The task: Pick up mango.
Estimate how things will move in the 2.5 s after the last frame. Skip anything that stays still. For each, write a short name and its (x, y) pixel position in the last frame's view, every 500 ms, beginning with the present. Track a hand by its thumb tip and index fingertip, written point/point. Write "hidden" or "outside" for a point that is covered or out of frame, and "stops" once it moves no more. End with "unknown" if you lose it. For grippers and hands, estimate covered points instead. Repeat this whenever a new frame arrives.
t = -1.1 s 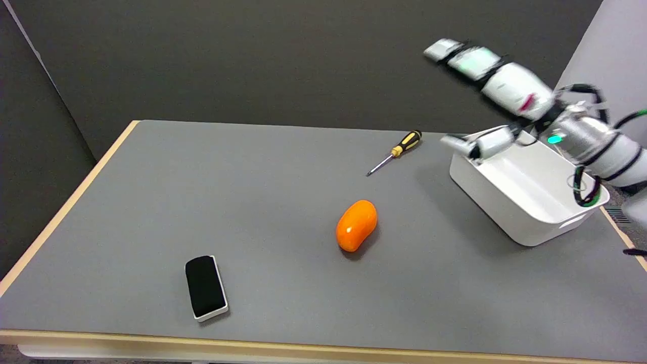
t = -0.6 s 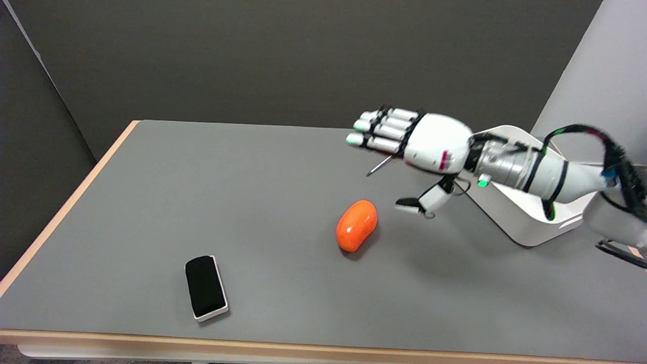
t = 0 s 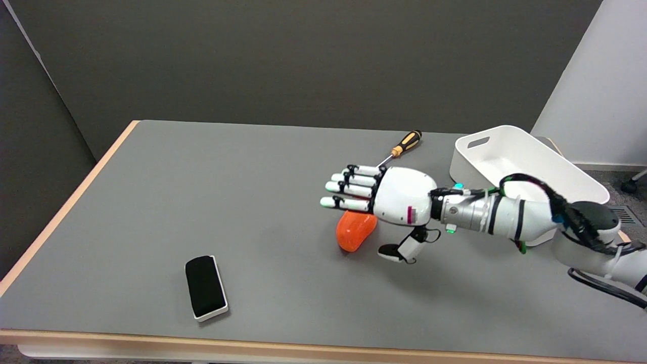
white five-fingered robot hand: (379, 252)/(321, 202) (364, 260)/(306, 216) (352, 257)/(295, 215) (351, 248)/(300, 213) (355, 232)/(320, 218) (353, 234)/(333, 213)

